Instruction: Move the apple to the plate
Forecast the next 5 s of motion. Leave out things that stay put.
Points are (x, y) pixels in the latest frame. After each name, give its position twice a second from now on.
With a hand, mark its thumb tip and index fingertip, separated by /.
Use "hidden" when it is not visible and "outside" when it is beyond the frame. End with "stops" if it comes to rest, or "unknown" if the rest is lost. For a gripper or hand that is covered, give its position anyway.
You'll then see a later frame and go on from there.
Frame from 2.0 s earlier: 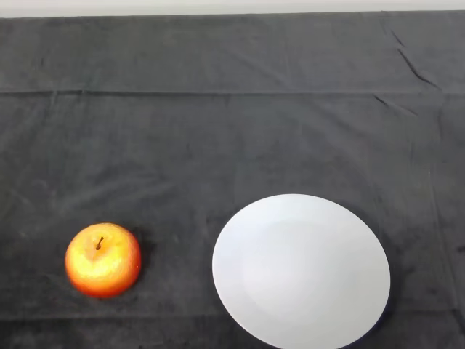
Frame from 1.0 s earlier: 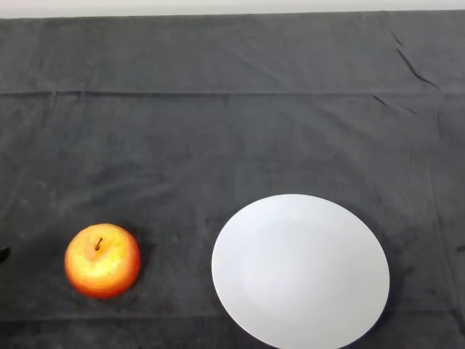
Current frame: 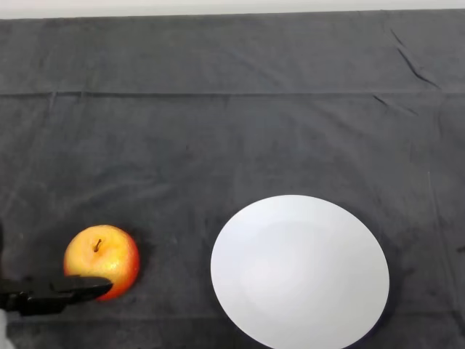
red and yellow apple: (102, 261) (102, 261) (102, 261) (100, 260) (104, 248) (114, 230) (134, 214) (197, 190) (243, 210) (286, 230) (312, 239)
black robot hand: (112, 285)/(0, 145) (133, 295)/(25, 153) (134, 308)/(41, 165) (134, 297)/(85, 204) (133, 284)/(108, 204) (139, 272)/(118, 188) (158, 257)/(139, 168) (216, 236)/(207, 142) (255, 254)/(255, 166) (294, 276)/(304, 190) (316, 285)/(333, 200)

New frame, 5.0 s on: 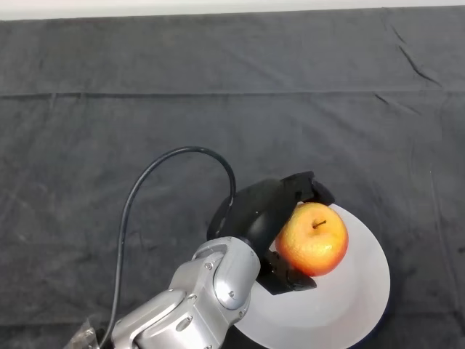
red and yellow apple: (312, 239) (313, 242) (312, 234) (289, 232) stops
black robot hand: (316, 285)/(333, 200) (320, 310)/(328, 159) (303, 270)/(300, 115) (246, 207)/(195, 31) (154, 173)/(15, 0) (23, 164)/(0, 7) outside outside outside outside outside

